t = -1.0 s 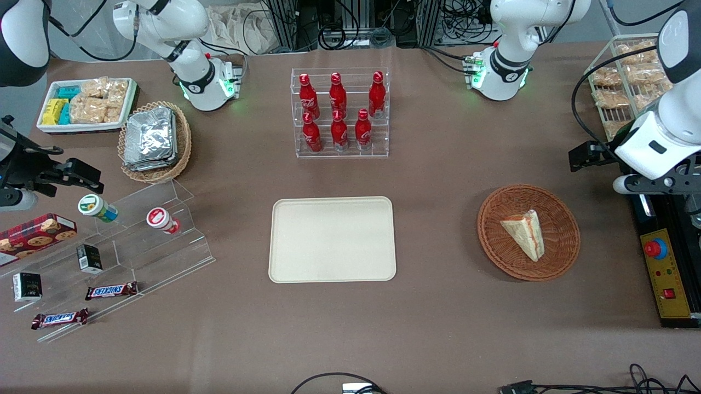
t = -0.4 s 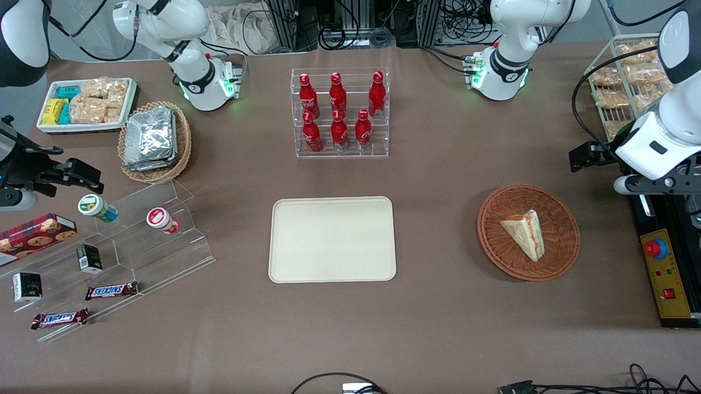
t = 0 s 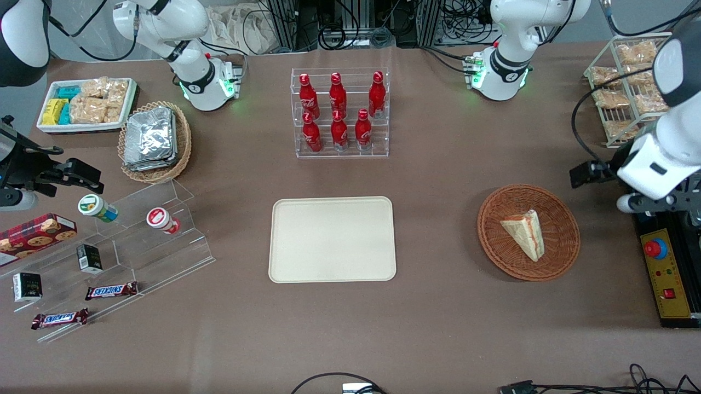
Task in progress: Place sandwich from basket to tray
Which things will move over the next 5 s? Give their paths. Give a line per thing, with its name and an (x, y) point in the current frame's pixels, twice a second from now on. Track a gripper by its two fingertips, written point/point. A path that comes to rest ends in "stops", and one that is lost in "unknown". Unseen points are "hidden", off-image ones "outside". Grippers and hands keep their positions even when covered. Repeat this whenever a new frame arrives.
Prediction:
triangular sandwich: (526, 233) (526, 233) (526, 233) (526, 233) (526, 233) (511, 232) (487, 229) (450, 228) (411, 229) hidden hidden
gripper: (574, 183)/(618, 180) (542, 222)/(575, 209) (517, 232)/(544, 218) (524, 234)/(548, 219) (517, 235)/(537, 222) (520, 235)/(529, 229) (517, 223)/(524, 222) (450, 217)/(458, 218) (389, 222)/(396, 223) (373, 232)/(380, 233) (369, 237)/(381, 237)

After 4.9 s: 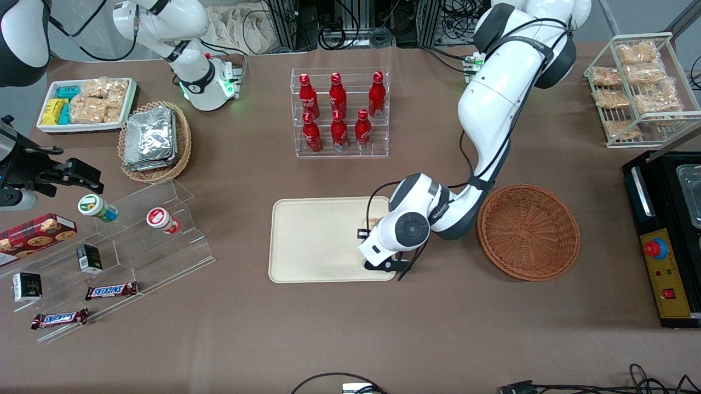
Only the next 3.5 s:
gripper: (370, 236)/(379, 237) (381, 238)/(412, 238) (507, 209)/(546, 208) (592, 167)/(638, 164) (574, 165)/(617, 163) (593, 161)/(639, 163) stops

